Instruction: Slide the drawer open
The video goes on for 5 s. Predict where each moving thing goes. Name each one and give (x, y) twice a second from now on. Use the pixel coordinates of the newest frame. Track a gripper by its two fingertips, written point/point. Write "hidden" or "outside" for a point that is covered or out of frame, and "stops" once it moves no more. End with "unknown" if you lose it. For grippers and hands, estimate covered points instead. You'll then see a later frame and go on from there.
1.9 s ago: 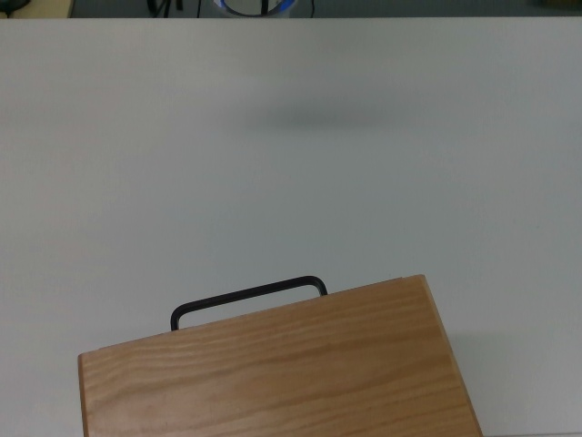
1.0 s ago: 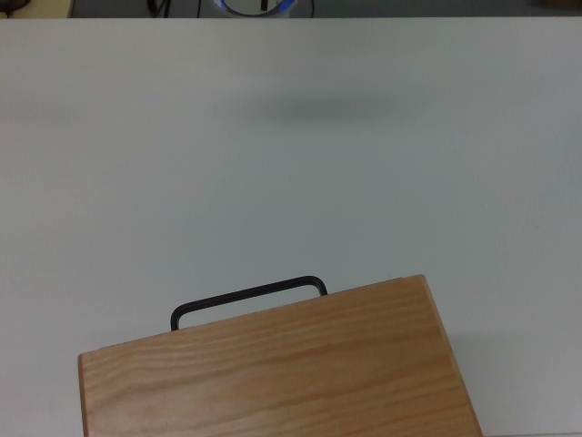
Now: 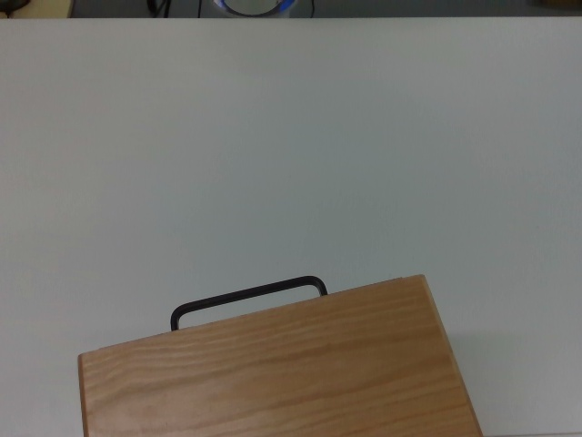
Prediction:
wooden drawer with black handle: (280, 426) (280, 426) (280, 426) (280, 426) (280, 426) (280, 426) (280, 425) (280, 425) (279, 423) (277, 411) (265, 357)
black two-finger gripper: outside outside outside (249, 135)/(243, 112) (249, 227)/(244, 195) (257, 287)/(248, 256) (267, 303)/(254, 277) (269, 304)/(256, 282) (264, 299)/(258, 288) (260, 288)/(256, 279) (245, 232)/(241, 226)

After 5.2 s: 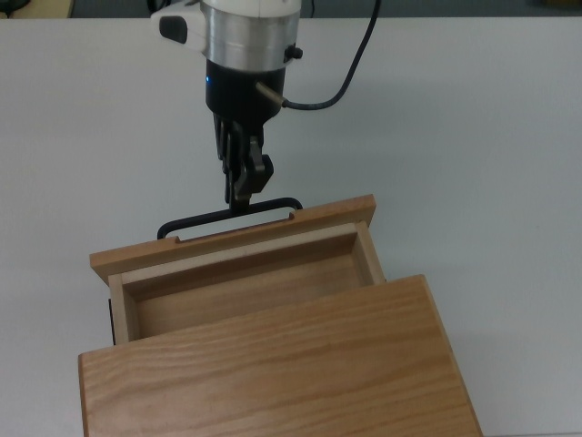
wooden drawer with black handle: (260, 336) (260, 335) (260, 335) (260, 335) (258, 327) (252, 303) (241, 254) (236, 231) stops
black two-finger gripper: (239, 210)/(236, 204) (232, 182)/(228, 174) (233, 200)/(222, 182) (240, 221)/(218, 186) (237, 220)/(227, 202) (229, 198)/(224, 186) (214, 149)/(208, 139) (199, 120)/(191, 108) (202, 106)/(179, 87) (221, 52)/(154, 26) (230, 27)/(149, 17)

